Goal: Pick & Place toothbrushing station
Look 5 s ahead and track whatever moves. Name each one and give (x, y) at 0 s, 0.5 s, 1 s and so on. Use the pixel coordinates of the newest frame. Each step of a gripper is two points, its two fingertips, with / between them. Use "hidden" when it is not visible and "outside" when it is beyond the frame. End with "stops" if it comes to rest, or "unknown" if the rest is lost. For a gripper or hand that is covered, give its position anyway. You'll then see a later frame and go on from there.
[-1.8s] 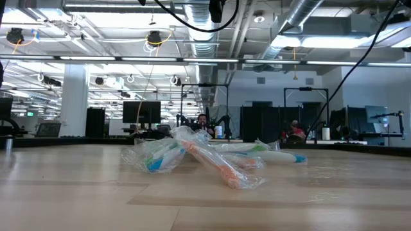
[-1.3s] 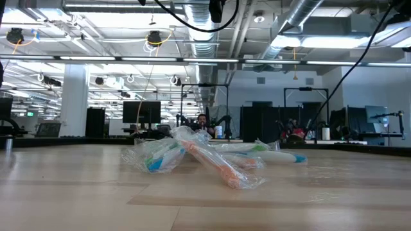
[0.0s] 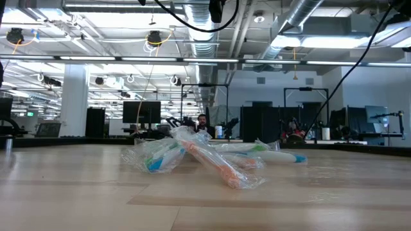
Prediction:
robot's left gripper: outside outside outside outside outside (261, 2)/outside (257, 15)/(257, 12) (223, 72)/(224, 70) (195, 109)/(197, 106) (197, 112)/(200, 107) (196, 126)/(200, 122)
robot's right gripper: outside outside outside outside outside outside (347, 8)/(342, 16) (327, 10)/(324, 17) stops

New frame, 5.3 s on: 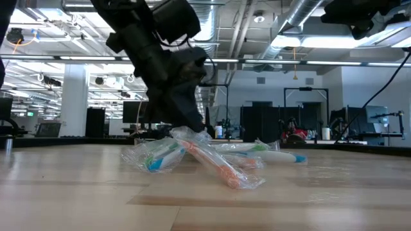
wrapped blue toothbrush: (175, 152) (172, 152) (171, 147) (199, 135) (234, 111) (261, 76) (289, 42) (290, 39) (290, 36) (291, 33) (294, 32)
wrapped orange toothbrush: (214, 160) (211, 160) (209, 158) (216, 160) (225, 171) stops
robot's left gripper: (196, 136)/(200, 132) (197, 143)/(201, 140) (203, 139)/(203, 139) (224, 118)/(224, 118) (252, 82)/(252, 82) (277, 40)/(277, 40) (282, 16)/(282, 16) outside stops
robot's right gripper: (326, 13)/(322, 20) (326, 13)/(322, 20) (326, 15)/(323, 22) (326, 15)/(323, 22) (326, 15)/(323, 22) (326, 15)/(323, 22) (313, 16)/(311, 23) (302, 9)/(300, 16) (290, 14)/(289, 20) (281, 10)/(280, 17) (280, 8)/(279, 9)

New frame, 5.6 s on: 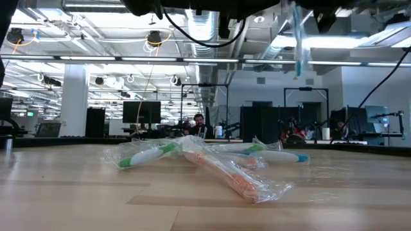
wrapped blue toothbrush: (298, 31) (350, 12) (407, 6) hidden hidden hidden hidden hidden hidden hidden hidden
robot's left gripper: outside outside outside outside (282, 1)/outside (281, 3)/(283, 1) (281, 6)/(283, 3) stops

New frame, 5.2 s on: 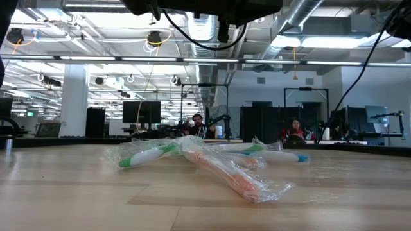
robot's left gripper: (281, 7)/(283, 4) (281, 7)/(283, 5) (281, 7)/(283, 5) (281, 7)/(283, 5) (281, 8)/(283, 5) (284, 4)/(286, 2) (277, 38)/(278, 35) (259, 70)/(260, 68) (213, 114)/(214, 113) (186, 96)/(188, 95) (180, 118)/(185, 114)
robot's right gripper: outside outside outside outside outside outside outside outside outside outside/(329, 1) outside/(327, 3)

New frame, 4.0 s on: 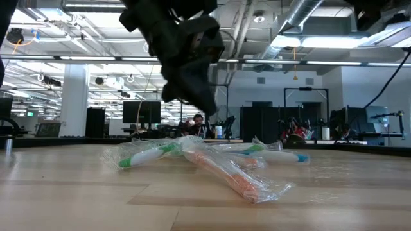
wrapped green toothbrush: (158, 152) (158, 152) (158, 152) (158, 152) (157, 153) (155, 151) (164, 146) (196, 125) (225, 90) (245, 56) (257, 26)
wrapped orange toothbrush: (227, 173) (227, 173) (227, 173) (227, 173) (227, 174) (221, 177) stops
robot's left gripper: (213, 114)/(214, 113) (186, 96)/(188, 95) (180, 118)/(185, 114) (175, 131)/(180, 127) (177, 143)/(183, 140) (182, 145)/(183, 145) (191, 139)/(191, 139) (221, 111)/(221, 111) (246, 72)/(246, 72) (256, 35)/(256, 35) (261, 2)/(261, 2)
robot's right gripper: outside outside/(329, 1) stops

